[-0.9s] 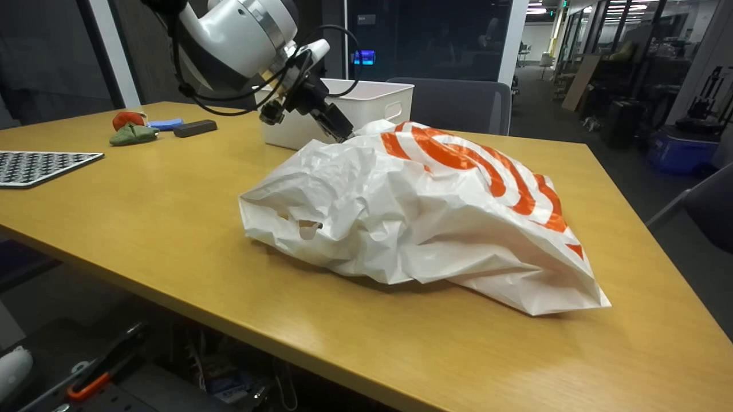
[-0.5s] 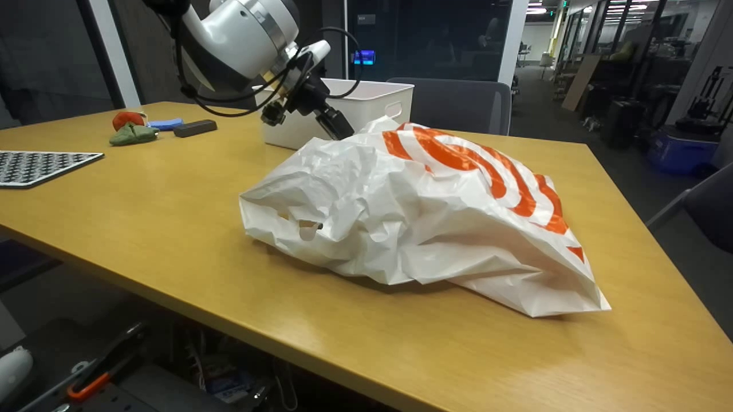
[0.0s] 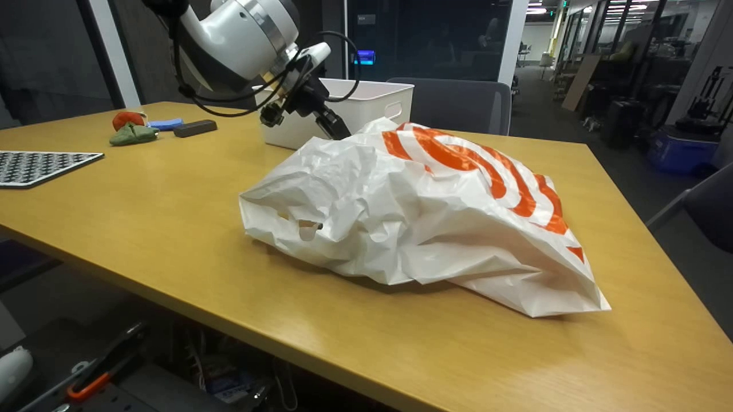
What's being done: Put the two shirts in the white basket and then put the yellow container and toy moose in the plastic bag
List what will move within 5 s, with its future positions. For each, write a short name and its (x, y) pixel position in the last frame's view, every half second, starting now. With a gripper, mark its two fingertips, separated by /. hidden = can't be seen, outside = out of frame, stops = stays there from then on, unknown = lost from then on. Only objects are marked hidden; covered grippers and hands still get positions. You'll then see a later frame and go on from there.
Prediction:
white plastic bag with red logo: (423, 211) (423, 211) (423, 211) (423, 211) (416, 210) (380, 199) (306, 173) (257, 158) stops
gripper: (356, 154)/(355, 153) (345, 162)/(337, 157) (349, 167)/(336, 160) (356, 168)/(346, 164) (352, 167)/(352, 167) (294, 161)/(294, 161) (197, 116)/(197, 116) (211, 71)/(209, 71) (185, 93)/(167, 83) (190, 98)/(159, 96) (208, 81)/(186, 93)

